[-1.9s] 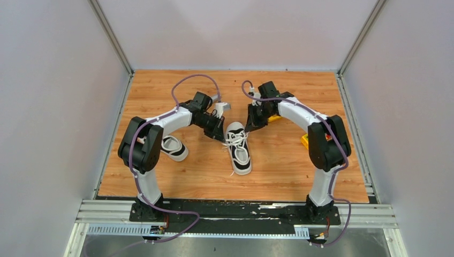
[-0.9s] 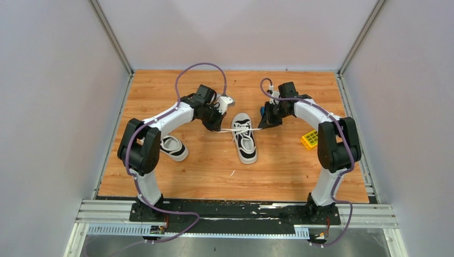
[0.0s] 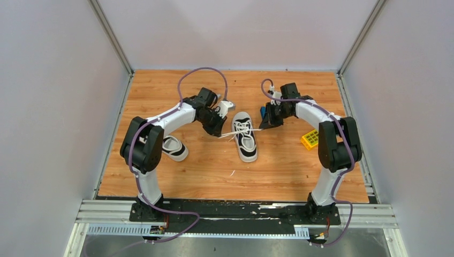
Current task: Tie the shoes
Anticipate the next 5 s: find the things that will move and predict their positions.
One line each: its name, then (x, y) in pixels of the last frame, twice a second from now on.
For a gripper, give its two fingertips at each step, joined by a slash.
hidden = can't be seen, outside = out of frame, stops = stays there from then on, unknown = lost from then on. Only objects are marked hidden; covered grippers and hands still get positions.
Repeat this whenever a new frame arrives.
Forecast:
black sneaker with white laces: (245, 137) (245, 137) (245, 137) (243, 132) (234, 111) (233, 107) stops
black sneaker with white laces: (167, 145) (167, 145) (167, 145) (167, 145) (167, 145) (190, 143) (219, 151) (228, 161) stops
robot's left gripper: (219, 136)/(219, 136) (207, 116)/(216, 124) (193, 114)/(208, 124) (177, 131)/(189, 141) (176, 144)/(184, 152) (201, 158)/(201, 158) (217, 169)/(217, 169) (223, 149)/(224, 162) (195, 127)/(206, 128) (202, 155)/(210, 150) (214, 157)/(218, 151)
robot's right gripper: (261, 128)/(261, 128) (260, 121)/(267, 120) (249, 145)/(259, 140) (250, 156)/(257, 152) (239, 129)/(251, 123) (266, 106)/(279, 102) (267, 118)/(279, 115) (266, 122)/(277, 119) (259, 133)/(270, 136) (247, 134)/(256, 136) (248, 135)/(257, 138)

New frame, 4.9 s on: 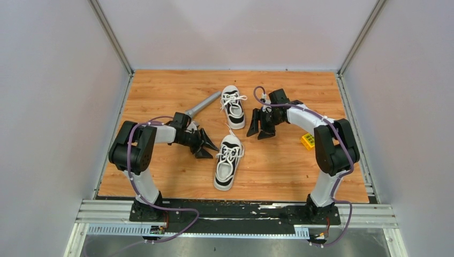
silver microphone: (201, 106) (199, 102) (198, 98) (195, 93) (193, 89) stops
robot's left gripper: (214, 156)/(218, 150) (220, 150)/(221, 149) (216, 130)/(216, 130) (216, 131)/(221, 130) (193, 121)/(199, 119) (199, 120)/(205, 120) (225, 117)/(228, 125) (231, 115)/(233, 121) (234, 123)/(235, 126) (233, 128)/(233, 128) (231, 132)/(231, 132)
robot's right gripper: (248, 135)/(257, 138) (252, 131)/(262, 134) (242, 125)/(250, 123) (235, 133)/(243, 129) (230, 135)/(235, 132) (234, 125)/(234, 125) (231, 104)/(232, 104) (231, 108)/(231, 107) (235, 105)/(235, 105) (247, 106)/(247, 105) (258, 123)/(266, 124)

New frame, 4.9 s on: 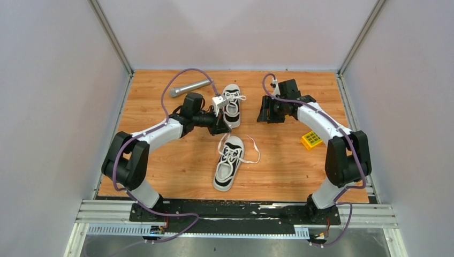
robot's left gripper: (232, 131)/(232, 131) (230, 132)/(230, 132) (229, 130)/(229, 130) (229, 131)/(229, 131) (232, 135)/(232, 135) (236, 136)/(236, 136) (238, 138)/(238, 138) (237, 140)/(237, 140) (235, 144)/(235, 144) stops
robot's right gripper: (257, 121)/(266, 122) (254, 139)/(259, 139) (250, 142)/(255, 140) (253, 143)/(253, 143) (245, 107)/(246, 107) (239, 106)/(239, 106) (225, 108)/(225, 108) (220, 108)/(226, 101) (246, 138)/(248, 127) (242, 143)/(243, 134) (236, 147)/(236, 141)

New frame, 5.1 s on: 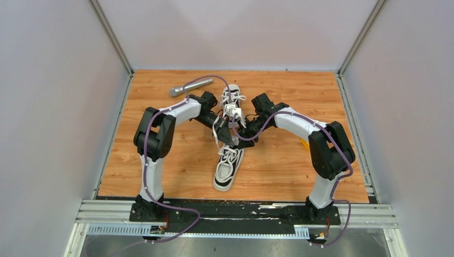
robot's left gripper: (234, 146)/(234, 146) (234, 146)/(234, 146) (235, 145)/(235, 145) (234, 148)/(234, 148) (229, 145)/(229, 148) (225, 135)/(228, 140) (223, 136)/(226, 141) (223, 136)/(226, 140) (222, 137)/(225, 141) (220, 138)/(223, 142) (219, 140)/(223, 144)
robot's right gripper: (238, 148)/(238, 143) (237, 143)/(237, 143) (233, 141)/(233, 140) (230, 143)/(230, 143) (228, 144)/(228, 143) (227, 140)/(227, 140) (226, 143)/(226, 143) (224, 148)/(224, 148) (224, 153)/(224, 149) (239, 144)/(238, 137) (237, 154)/(235, 149)

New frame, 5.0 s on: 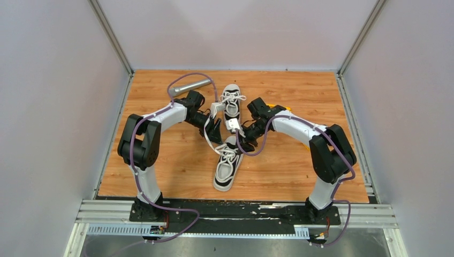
robot's right gripper: (237, 154)/(235, 149) (234, 157)/(232, 151) (233, 158)/(231, 153) (234, 157)/(234, 156) (243, 157)/(243, 156) (236, 155)/(233, 147) (234, 160)/(232, 153) (232, 158)/(231, 155) (234, 156)/(234, 155) (237, 159)/(237, 154) (236, 156)/(236, 150)

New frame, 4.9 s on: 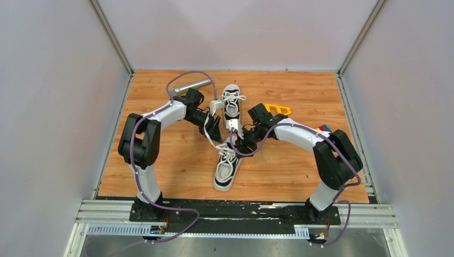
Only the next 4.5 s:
robot's left gripper: (219, 139)/(222, 142) (219, 139)/(222, 142) (219, 139)/(222, 142) (219, 138)/(223, 141) (219, 138)/(223, 141) (219, 138)/(223, 141) (212, 135)/(221, 139) (192, 130)/(203, 134) (211, 143)/(212, 153) (215, 150)/(213, 158)
robot's right gripper: (237, 158)/(237, 151) (235, 156)/(235, 152) (238, 155)/(238, 154) (240, 157)/(240, 154) (234, 158)/(233, 153) (235, 156)/(235, 155) (249, 157)/(249, 157) (256, 158)/(256, 158) stops

